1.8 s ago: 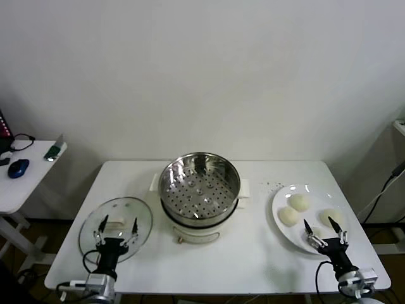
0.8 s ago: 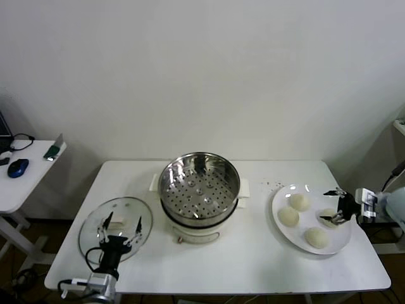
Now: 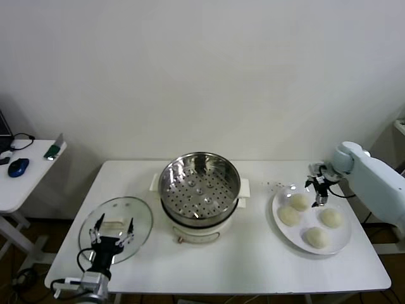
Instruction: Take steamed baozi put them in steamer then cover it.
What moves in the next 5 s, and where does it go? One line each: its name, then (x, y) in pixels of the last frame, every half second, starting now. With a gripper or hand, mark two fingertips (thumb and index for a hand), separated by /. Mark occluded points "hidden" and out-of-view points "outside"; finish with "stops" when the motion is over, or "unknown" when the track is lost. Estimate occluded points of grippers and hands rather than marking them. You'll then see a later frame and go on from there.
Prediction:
white baozi: (299, 202) (299, 202) (297, 200) (294, 188) (271, 158) (232, 150) (205, 164) (201, 175) stops
human hand: outside outside outside outside outside outside outside outside (16, 153)/(27, 157) (10, 158)/(19, 157) (9, 160)/(22, 158)
robot's left gripper: (104, 213)/(131, 217) (97, 213)/(125, 217) (94, 214)/(121, 217) (91, 218)/(119, 220) (89, 222)/(117, 224) (90, 223)/(118, 225) (86, 227)/(115, 228) (84, 229)/(113, 230) (84, 230)/(113, 232) (89, 228)/(118, 230) (90, 229)/(120, 230)
robot's right gripper: (306, 189)/(313, 208) (301, 192)/(308, 211) (299, 195)/(305, 209) (297, 183)/(303, 197) (264, 142)/(276, 153) (214, 143)/(231, 149) (196, 165)/(213, 167) (195, 174)/(212, 175) (193, 167)/(215, 169) (218, 145)/(238, 157) (274, 173)/(283, 194)

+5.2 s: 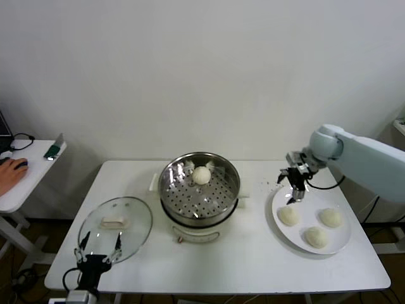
white baozi: (289, 216) (288, 216) (287, 215) (286, 214) (285, 204) (277, 165) (232, 141) (195, 159) (183, 184) (183, 194) (183, 194)
robot's left gripper: (89, 230)/(118, 232) (87, 235)/(117, 236) (88, 236)/(118, 237) (86, 237)/(116, 238) (88, 235)/(117, 237) (96, 232)/(124, 236) (101, 230)/(129, 236) (97, 231)/(126, 237) stops
robot's right gripper: (282, 188)/(290, 209) (290, 206)/(296, 227) (290, 206)/(295, 226) (288, 207)/(292, 225) (289, 200)/(292, 216) (279, 156)/(282, 171) (228, 130)/(230, 146) (190, 156)/(193, 172) (185, 180)/(189, 196) (183, 184)/(188, 204) (204, 167)/(211, 187)

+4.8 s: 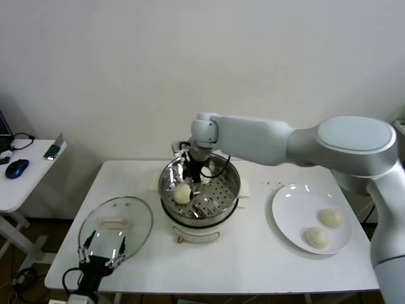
white baozi: (317, 237) (317, 237) (317, 237) (317, 237) (317, 237) (316, 236) (299, 215) (271, 182) (238, 172) (210, 194) (206, 207)
robot's right gripper: (189, 177)/(195, 197) (243, 164)/(251, 185) (294, 201)/(303, 224) (318, 223)/(328, 246) (315, 226)/(324, 249) (315, 229)/(323, 249) (310, 214)/(320, 231) (275, 165)/(293, 178) (220, 168)/(242, 172) (198, 201)/(220, 198) (195, 210)/(219, 206)

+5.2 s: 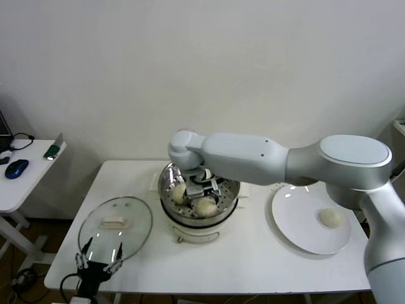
white baozi: (331, 218) (331, 218) (331, 218) (331, 218) (331, 218) (331, 218) (330, 216) (315, 196) (280, 151) (236, 152) (220, 171)
robot's left gripper: (92, 237)/(120, 241) (95, 235)/(123, 241) (97, 233)/(126, 239) (98, 232)/(126, 238) (97, 234)/(125, 239) (96, 234)/(125, 240) (95, 234)/(124, 240) (98, 234)/(127, 240) (108, 230)/(136, 237) (108, 229)/(137, 236) (105, 230)/(134, 236)
robot's right gripper: (194, 208)/(219, 204) (211, 177)/(236, 180) (270, 165)/(285, 185) (319, 193)/(328, 214) (334, 205)/(342, 226) (332, 208)/(339, 229) (330, 210)/(336, 228) (322, 192)/(326, 208) (279, 143)/(281, 159) (233, 144)/(237, 161) (220, 166)/(224, 183)

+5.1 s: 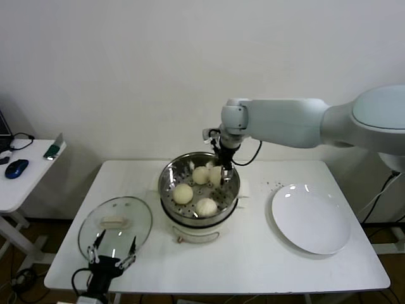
white baozi: (218, 175) (218, 184) stops
robot's left gripper: (105, 229)/(134, 235) (103, 228)/(132, 234) (100, 228)/(129, 234) (96, 224)/(126, 229) (96, 220)/(126, 226) (88, 213)/(118, 221) (92, 200)/(112, 214) (109, 205)/(114, 222) (111, 210)/(113, 225) (109, 203)/(112, 218) (112, 204)/(114, 212)
robot's right gripper: (220, 170)/(224, 186) (220, 176)/(225, 195) (219, 171)/(224, 190) (228, 145)/(229, 166) (250, 130)/(239, 150) (277, 135)/(258, 149) (303, 161)/(281, 168) (320, 184)/(296, 187) (323, 189)/(299, 192) (322, 193)/(298, 196) (321, 194)/(297, 197)

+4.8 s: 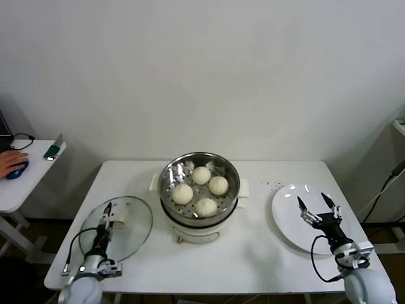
glass lid with white handle: (116, 230) (114, 226) (115, 221) (128, 206) (140, 191) (154, 180) (172, 181) (189, 183) (199, 184) stops
human hand: (14, 151)/(27, 154) (10, 157)/(22, 155) (6, 162)/(18, 156) (6, 162)/(18, 156) (6, 162)/(18, 156) (6, 162)/(18, 157) (5, 163)/(16, 157) (4, 163)/(13, 157) stops
robot's left gripper: (111, 203)/(113, 214) (114, 207)/(115, 210) (108, 201)/(109, 202) (90, 188)/(91, 189) (101, 168)/(102, 169) (157, 156)/(158, 157) (191, 160)/(192, 162) (197, 161)/(197, 163) (199, 163)/(199, 164) (199, 162)/(199, 166) (189, 158)/(193, 173)
robot's right gripper: (322, 194)/(298, 197) (321, 194)/(297, 197) (322, 192)/(298, 196) (320, 187)/(296, 191) (318, 186)/(294, 190) (319, 188)/(295, 192) (321, 190)/(297, 194) (321, 192)/(298, 196) stops

